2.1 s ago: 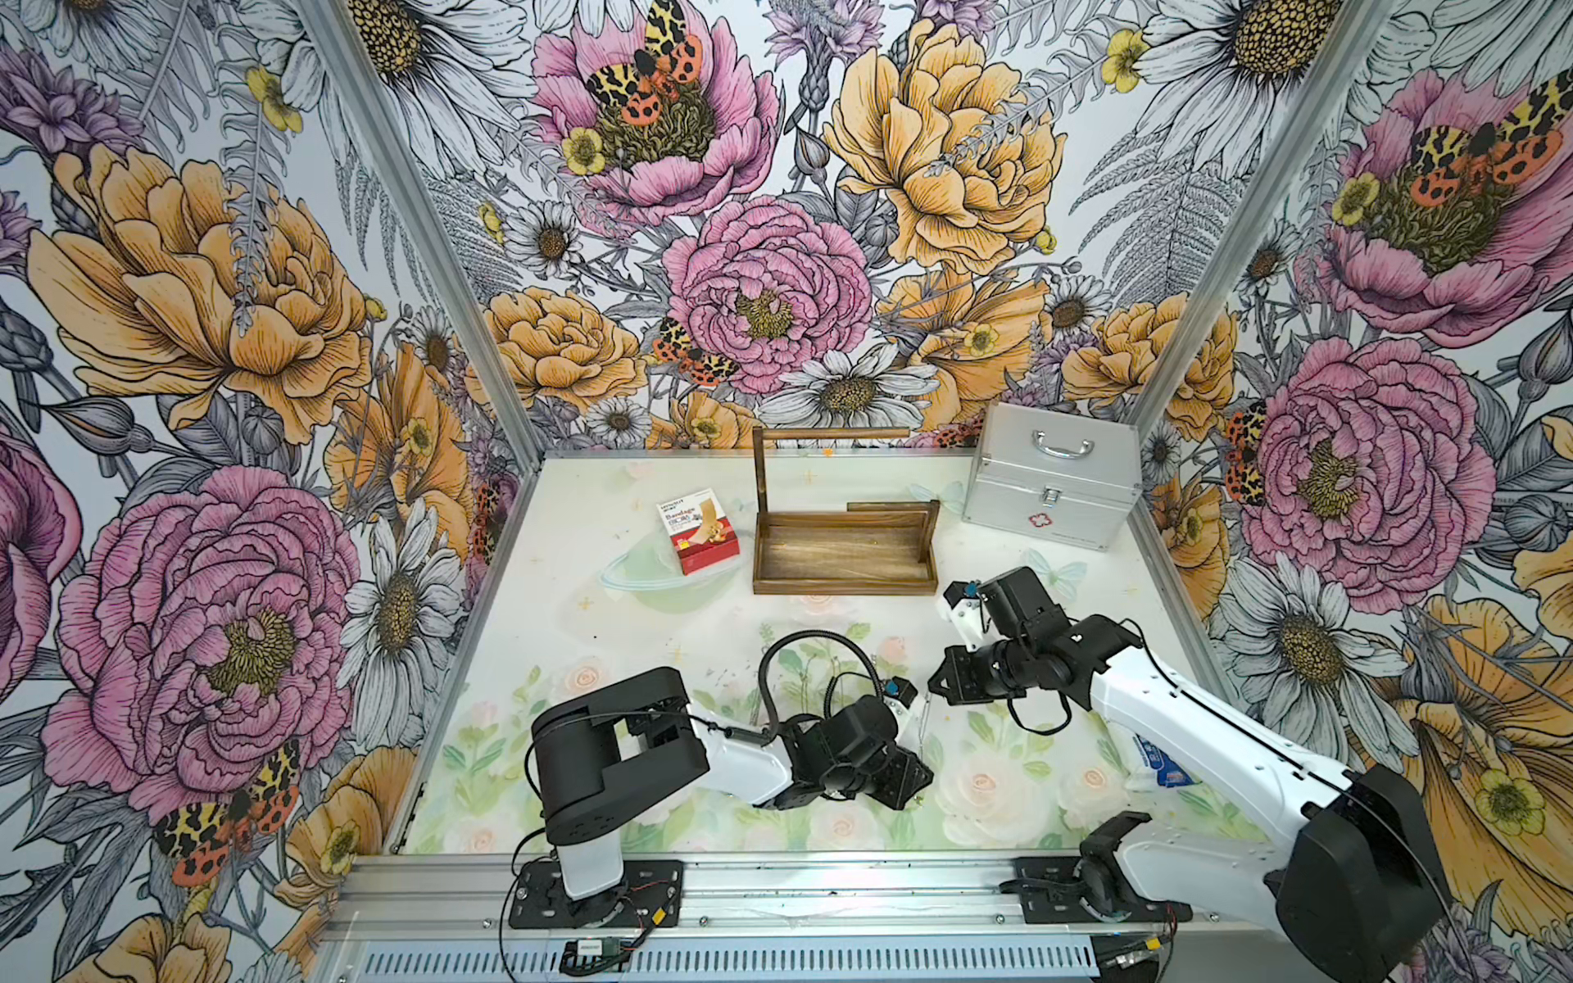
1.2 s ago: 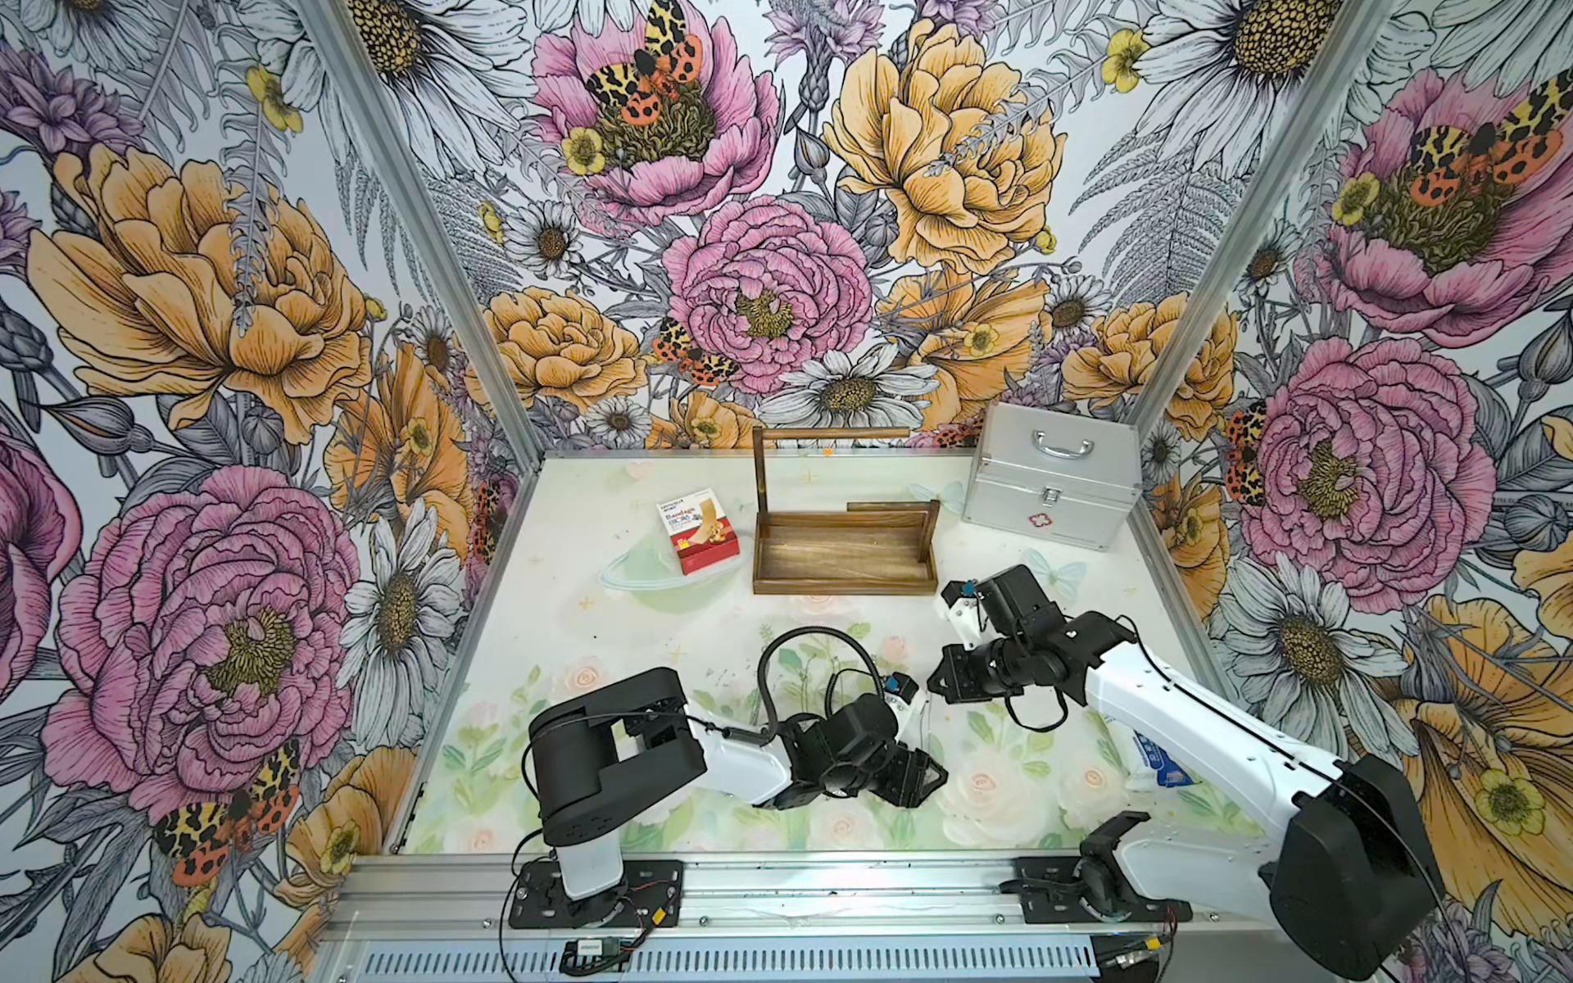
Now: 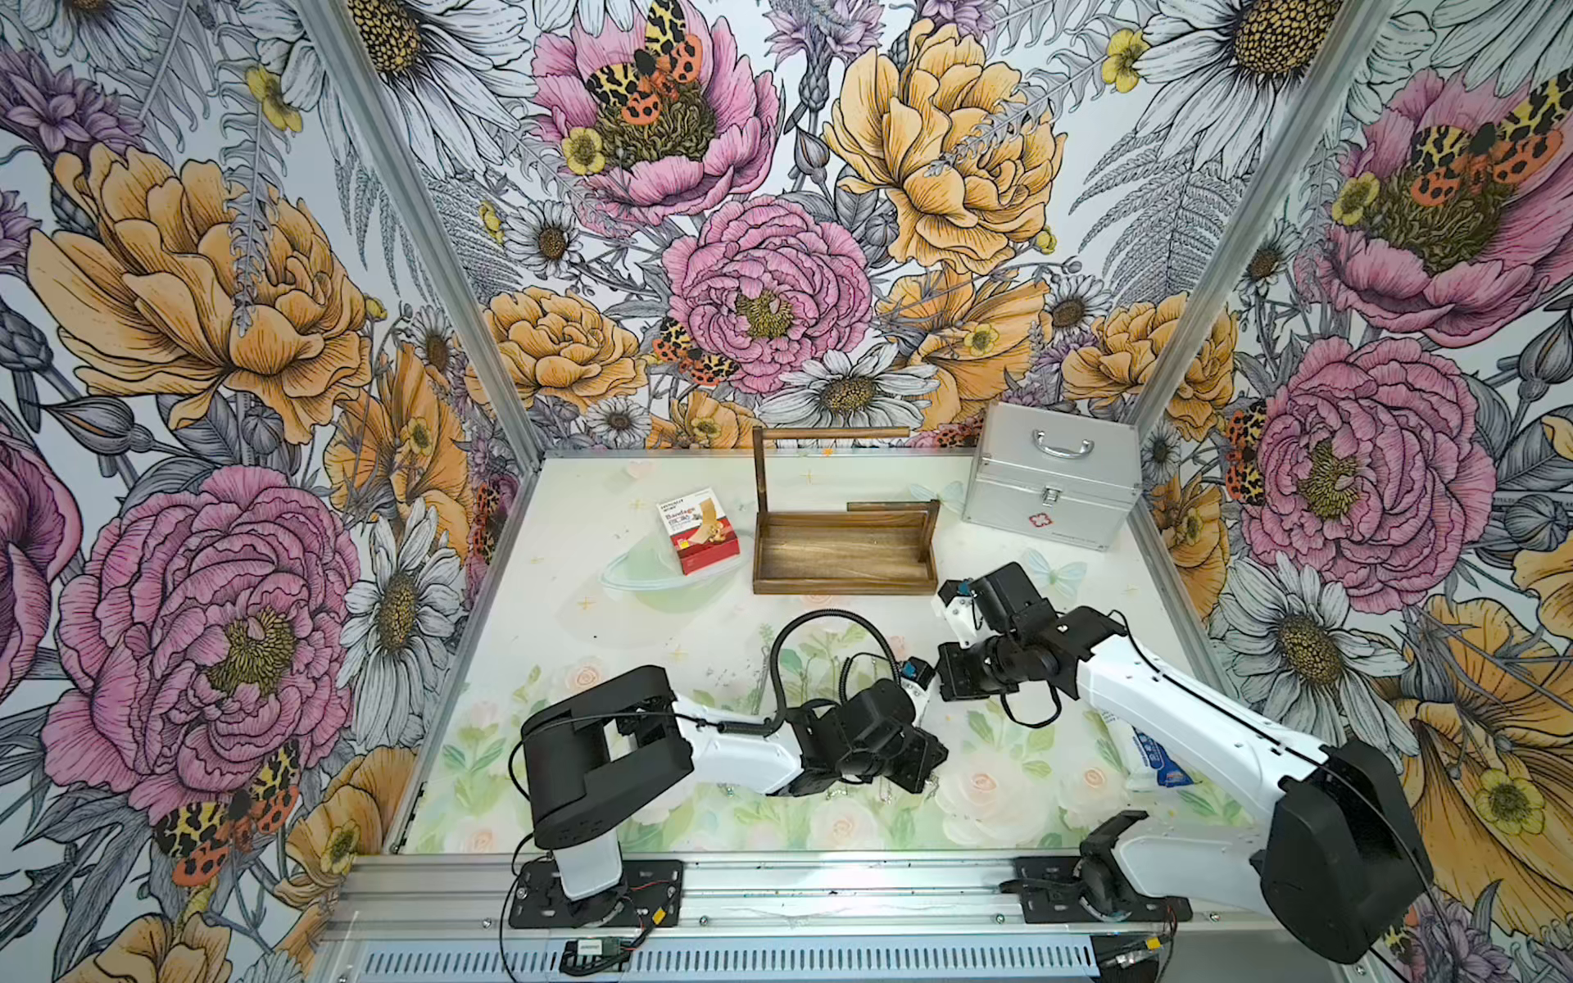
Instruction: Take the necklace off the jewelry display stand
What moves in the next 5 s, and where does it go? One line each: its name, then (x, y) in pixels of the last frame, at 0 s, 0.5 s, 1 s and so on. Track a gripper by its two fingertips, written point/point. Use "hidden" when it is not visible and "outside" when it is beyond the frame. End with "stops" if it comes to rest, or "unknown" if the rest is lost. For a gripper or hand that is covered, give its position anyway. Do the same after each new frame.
robot's left gripper: (943, 755)/(947, 757) (938, 758)/(939, 758) (936, 769)/(936, 770) stops
robot's right gripper: (929, 685)/(929, 684) (929, 679)/(930, 679) (923, 668)/(924, 668) (922, 664)/(923, 664) (921, 662)/(922, 662) (919, 656)/(920, 656) (921, 655)/(921, 655) (921, 653)/(922, 652) (920, 652)/(924, 652) (921, 652)/(925, 651) (930, 644)/(947, 642)

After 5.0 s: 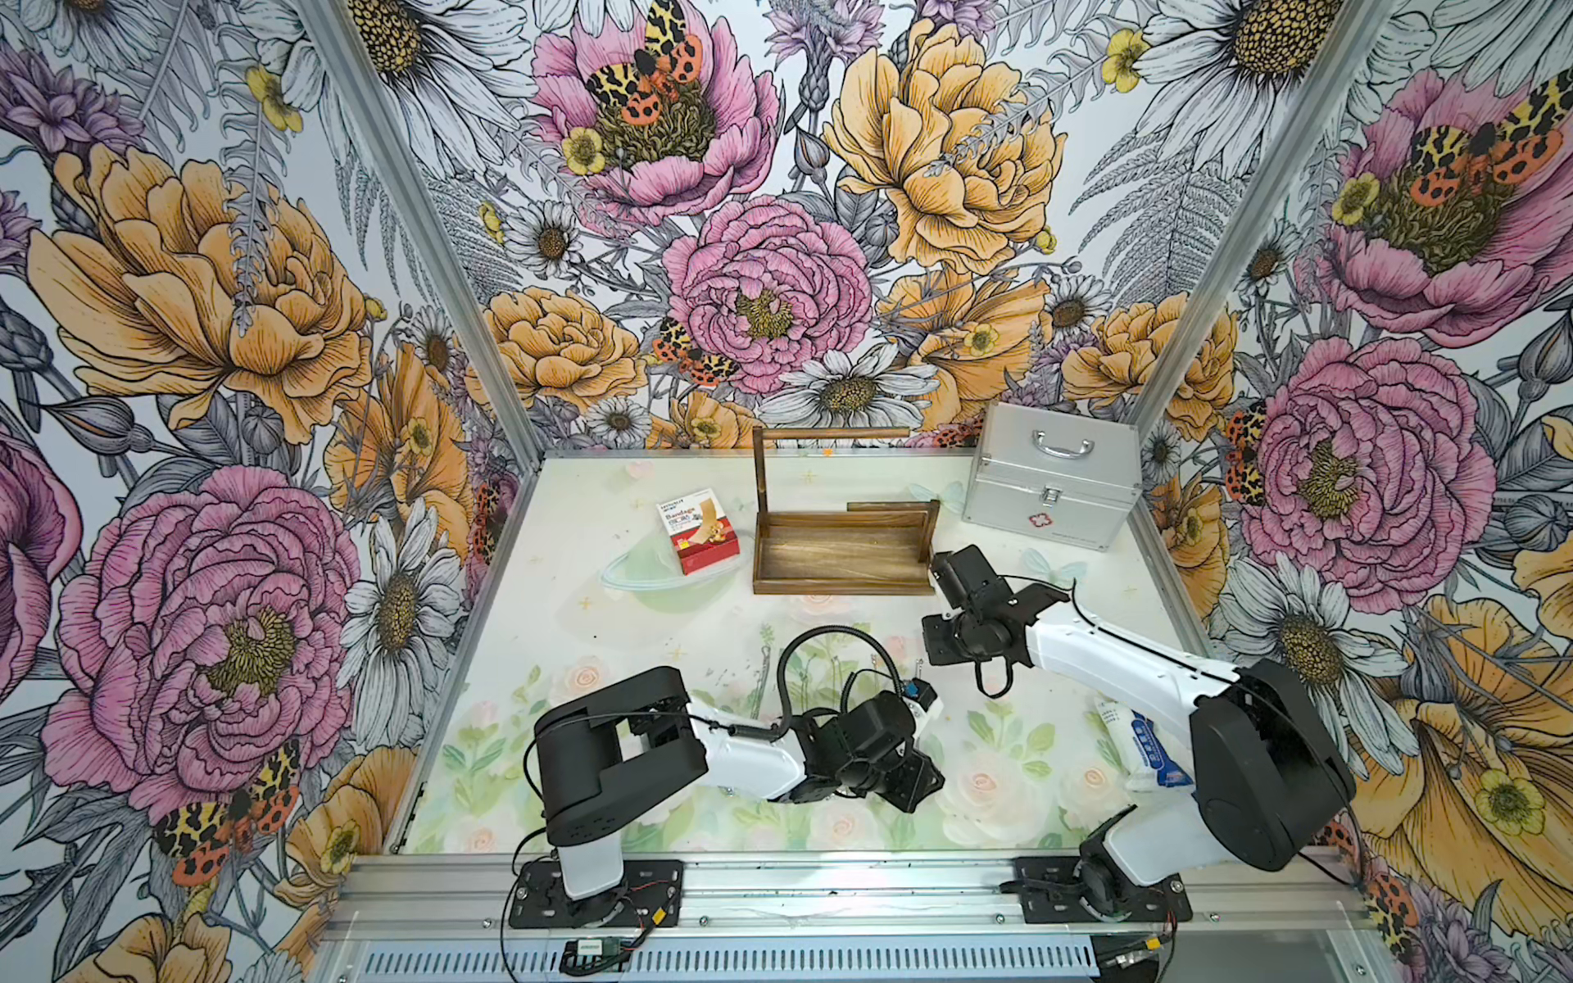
robot's left gripper: (934, 779)/(943, 784) (949, 744)/(971, 760) (890, 692)/(933, 722) (758, 649)/(815, 665) (712, 616)/(772, 619) (638, 479)/(697, 457) (556, 497)/(611, 464) (523, 551)/(577, 517) (550, 566)/(608, 542) (585, 584)/(645, 572) (595, 572)/(655, 567)
robot's right gripper: (930, 644)/(947, 642) (976, 637)/(1002, 638) (1013, 636)/(1046, 641) (1017, 636)/(1077, 649) (1035, 624)/(1100, 644) (1045, 527)/(1117, 550) (1072, 515)/(1139, 537) (1057, 556)/(1125, 565) (1028, 557)/(1089, 560) stops

